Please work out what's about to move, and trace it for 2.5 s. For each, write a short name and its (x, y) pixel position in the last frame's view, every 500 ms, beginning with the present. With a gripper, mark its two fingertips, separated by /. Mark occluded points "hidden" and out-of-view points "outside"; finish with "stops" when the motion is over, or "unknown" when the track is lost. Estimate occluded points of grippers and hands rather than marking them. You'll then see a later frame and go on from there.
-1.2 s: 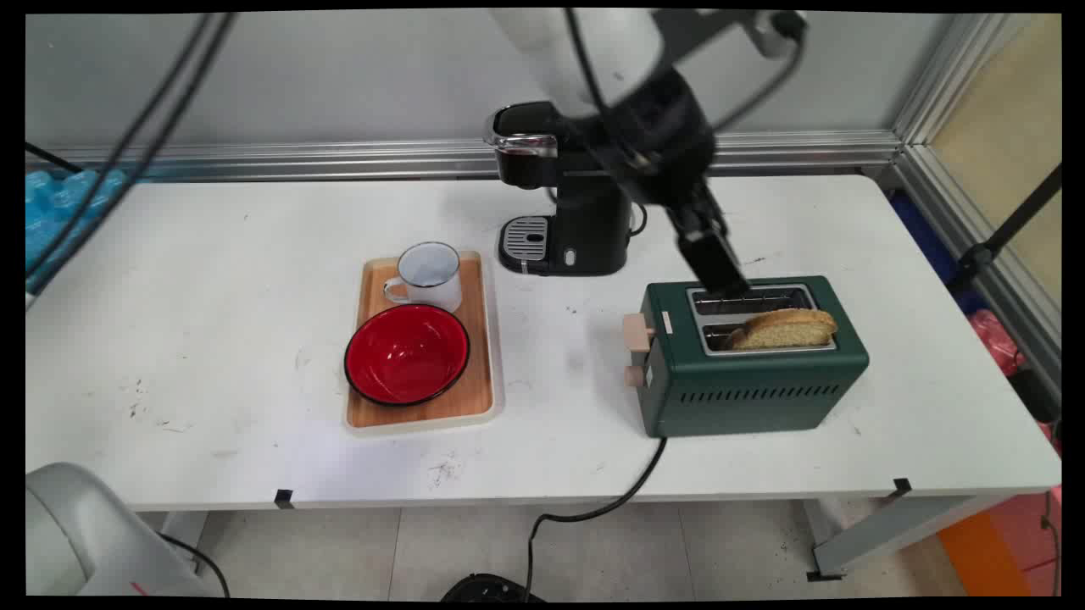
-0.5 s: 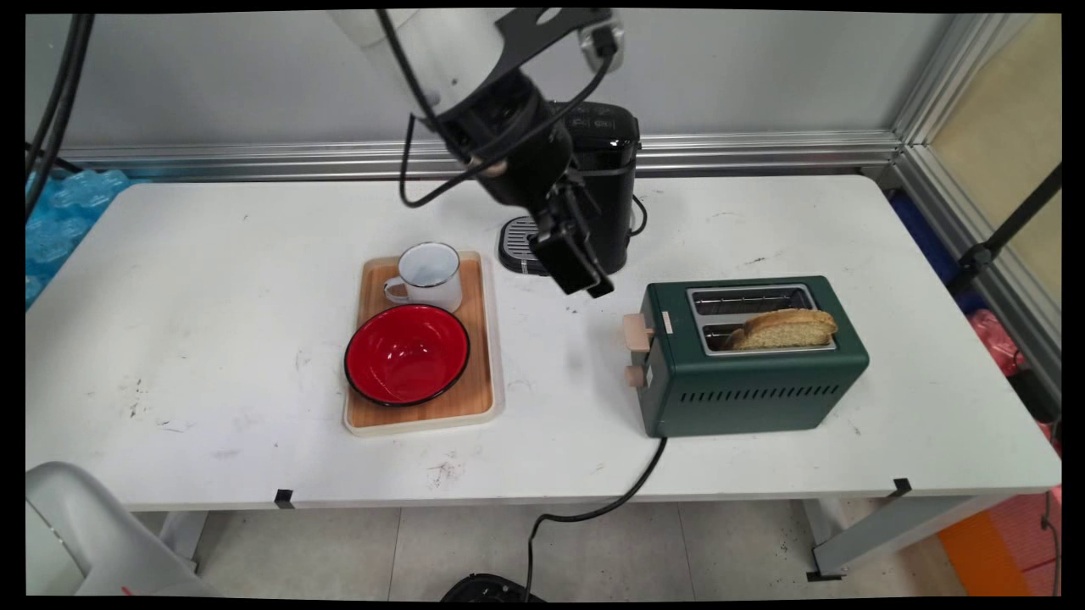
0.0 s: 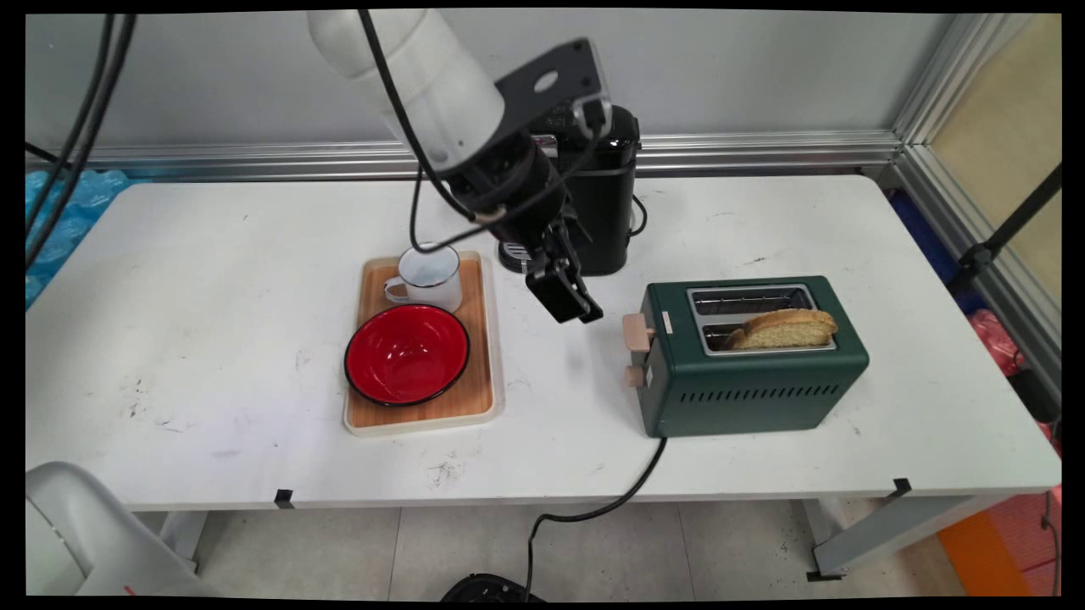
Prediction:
beige toaster lever: (636, 332) (636, 332) (636, 332) (637, 339) (636, 353) (636, 363)
black robot gripper: (587, 322)/(597, 315) (604, 317)/(609, 311) (617, 321)/(621, 313) (627, 332)/(629, 324) (630, 347)/(632, 338) (631, 355)/(632, 347)

